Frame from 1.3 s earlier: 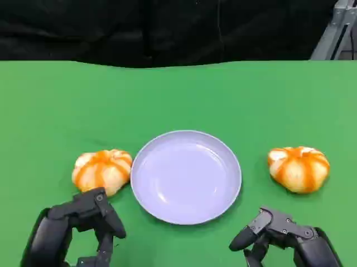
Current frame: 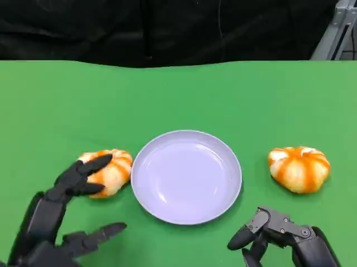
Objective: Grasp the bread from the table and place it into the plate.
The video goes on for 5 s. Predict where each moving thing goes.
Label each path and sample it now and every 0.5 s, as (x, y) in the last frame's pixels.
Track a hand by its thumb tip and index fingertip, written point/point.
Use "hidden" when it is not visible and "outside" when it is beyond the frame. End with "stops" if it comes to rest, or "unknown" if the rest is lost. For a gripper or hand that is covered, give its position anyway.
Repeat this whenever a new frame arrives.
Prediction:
orange-striped bread roll: (102, 172) (102, 172) (102, 173) (102, 175) (80, 159) (132, 144) (171, 154) (184, 166) (181, 180) stops
left robot hand: (126, 225)/(112, 156) (116, 209)/(112, 154) (107, 196)/(113, 153) (97, 195)/(113, 164) (77, 183)/(86, 146) (128, 174)/(134, 132) (153, 179)/(176, 142) (166, 183)/(190, 138) (171, 187)/(185, 125) (117, 187)/(141, 181) (113, 211)/(132, 213)
right robot hand: (244, 249)/(229, 248) (243, 249)/(228, 248) (242, 249)/(227, 248) (241, 249)/(226, 248) (240, 250)/(225, 248) (239, 249)/(224, 247) (241, 249)/(226, 248) (240, 249)/(225, 247) (238, 248)/(224, 246) (236, 250)/(222, 249) (246, 250)/(232, 249)

